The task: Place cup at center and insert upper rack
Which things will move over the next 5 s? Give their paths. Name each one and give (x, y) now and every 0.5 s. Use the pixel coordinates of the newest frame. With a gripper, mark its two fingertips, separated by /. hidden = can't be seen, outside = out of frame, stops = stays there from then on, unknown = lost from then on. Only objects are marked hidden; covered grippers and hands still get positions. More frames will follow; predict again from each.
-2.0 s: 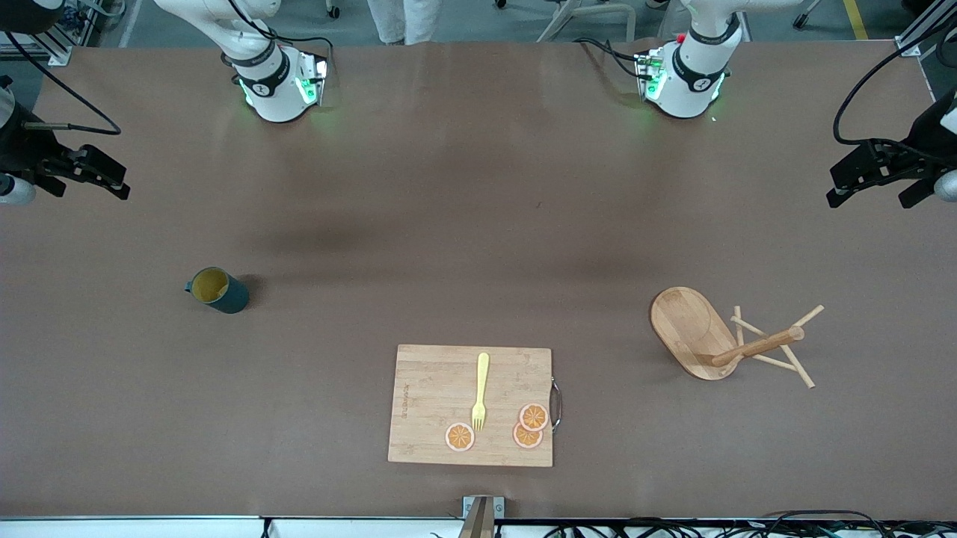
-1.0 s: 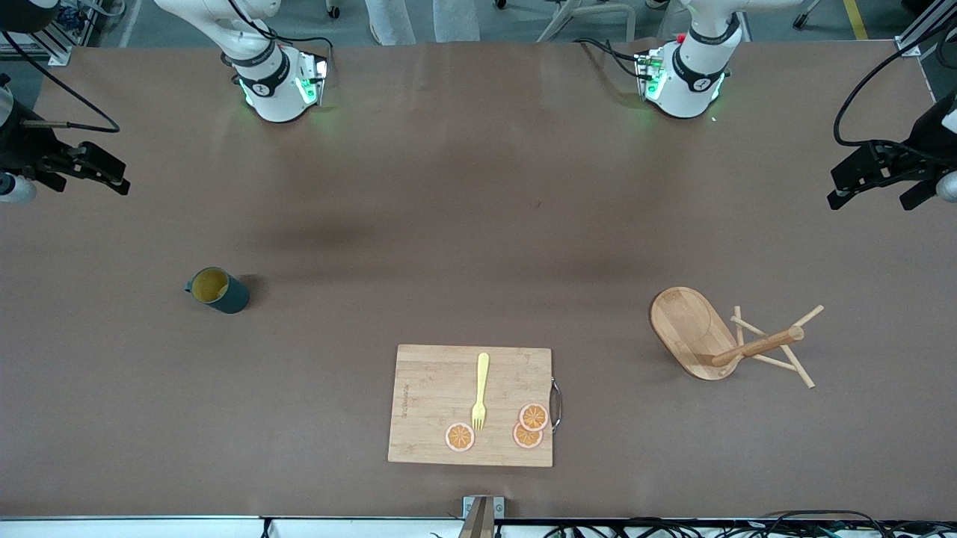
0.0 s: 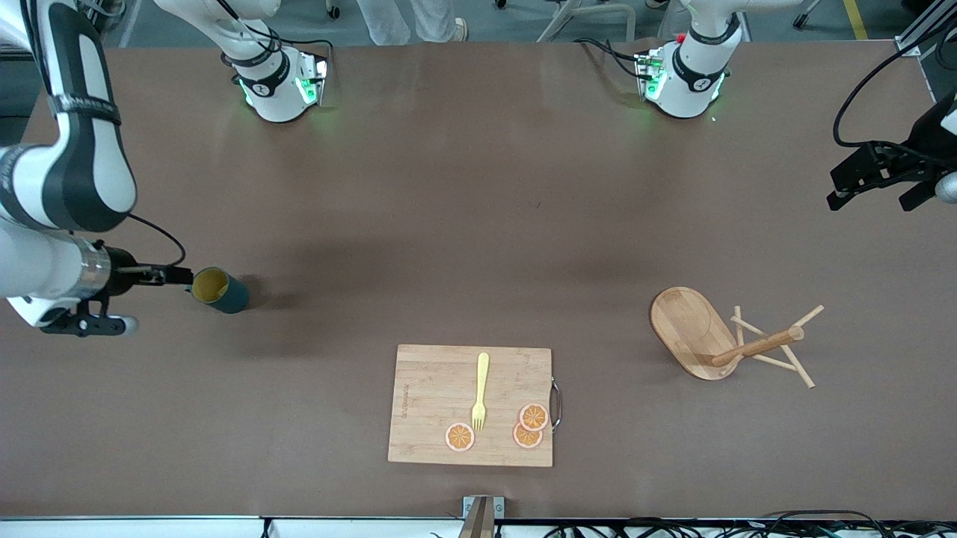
teal cup with yellow interior: (218, 290) (218, 290) (218, 290) (218, 290) (218, 290) (221, 289) (242, 289) (284, 291) (349, 291) hidden hidden
robot's right gripper: (142, 277)/(189, 278) (191, 296)/(231, 297) (209, 287)/(244, 288) (213, 283)/(245, 283) (218, 283)/(242, 284) (226, 283)/(238, 284) (231, 285)/(233, 285) (268, 287)/(269, 287) (356, 282)/(357, 282) (442, 268)/(443, 268) (499, 256)/(501, 255)

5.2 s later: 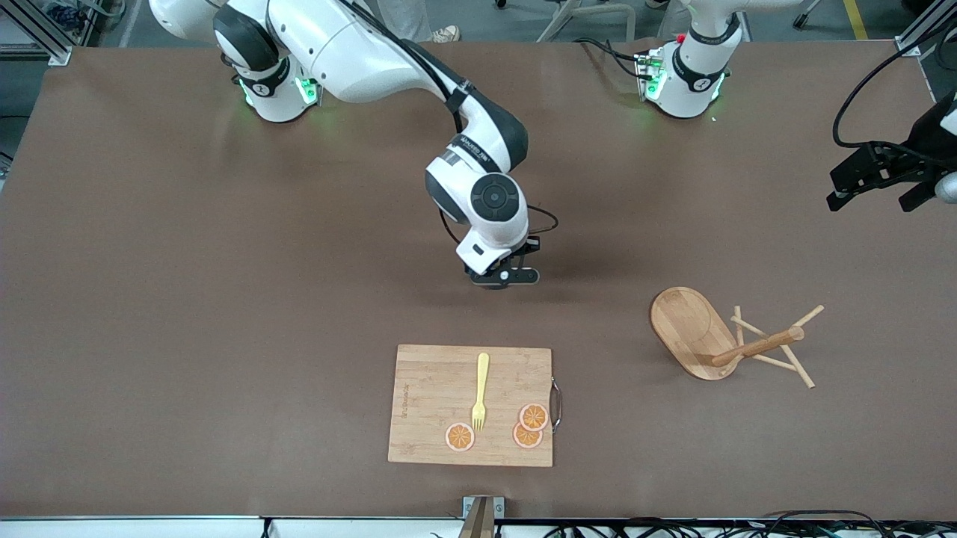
robot's left gripper: (832, 206)/(899, 206) (832, 206)/(899, 206) (832, 206)/(899, 206) (777, 200)/(843, 201) (637, 187)/(697, 178) (513, 181)/(565, 165) (449, 209)/(491, 190) (423, 239)/(461, 223) (430, 247)/(465, 232) (432, 258)/(469, 247) (440, 261)/(476, 251)
robot's right gripper: (509, 252)/(510, 252) (508, 252)/(516, 252) (484, 255)/(523, 260) (334, 271)/(384, 287) (143, 277)/(198, 293) (21, 262)/(79, 277) outside/(50, 242) (6, 237)/(66, 241) (17, 238)/(77, 241) (22, 215)/(82, 218) (28, 215)/(87, 218)

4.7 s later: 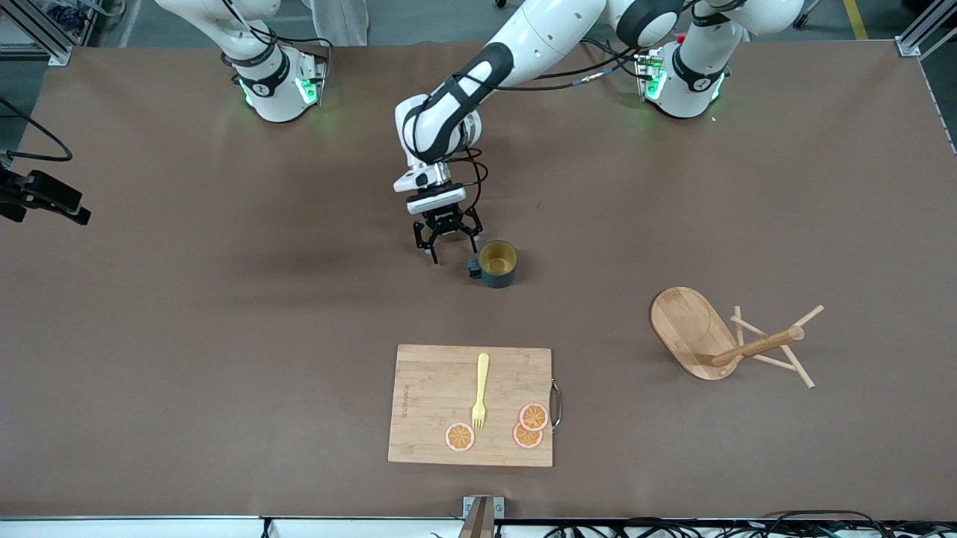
teal cup with yellow interior: (495, 265) (495, 265) (495, 265) (495, 265) (495, 265) (495, 265) (491, 266) (482, 268) (477, 269) (471, 259) (479, 246)
robot's left gripper: (437, 261)/(474, 251) (440, 264)/(477, 254) (439, 269)/(476, 261) (437, 270)/(472, 263) (439, 276)/(475, 268) (441, 278)/(476, 271) (442, 281)/(468, 276) (450, 282)/(462, 279) (452, 281)/(454, 281) (442, 273)/(444, 273) (436, 264)/(438, 263)

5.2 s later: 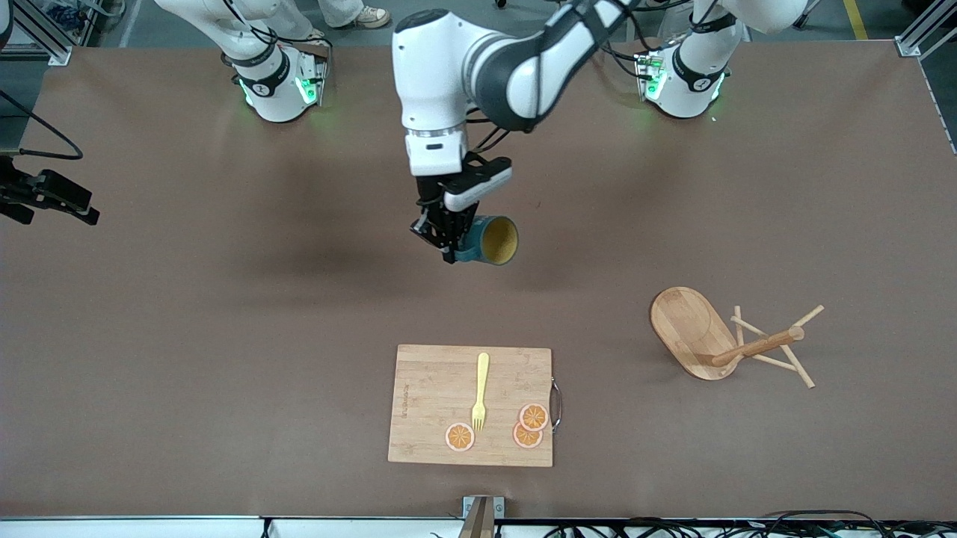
teal cup with yellow interior: (484, 241) (536, 260) (583, 259) (630, 250) (676, 242) (682, 263) (692, 283) (708, 296) (718, 303) (726, 309) (731, 314)
robot's left gripper: (449, 260)/(451, 259) (510, 289)/(511, 287) (576, 299)/(576, 297) (631, 266)/(632, 264) (669, 275)/(669, 273) (675, 297)/(675, 294) (686, 319)/(686, 317) (703, 331)/(703, 328) (714, 338)/(714, 335) (722, 344)/(722, 341) (731, 347)/(731, 343)

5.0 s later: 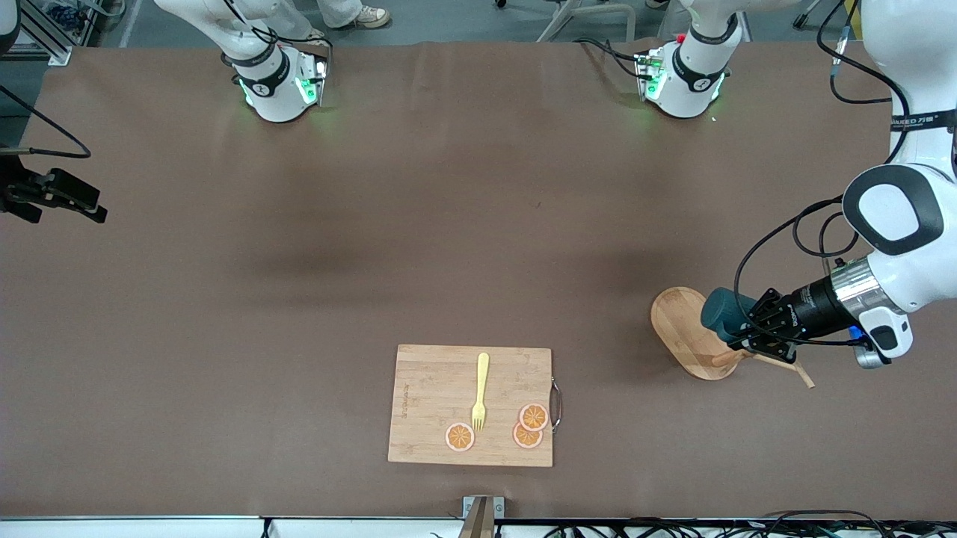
robot's left gripper: (731, 347)/(731, 343) (739, 360)/(736, 334) (761, 370)/(758, 327) (764, 331)/(785, 301) (799, 282)/(843, 267) (828, 231)/(881, 228) (833, 223)/(888, 222) (815, 221)/(871, 222) (812, 221)/(869, 222) (815, 222)/(872, 224) (825, 236)/(887, 238)

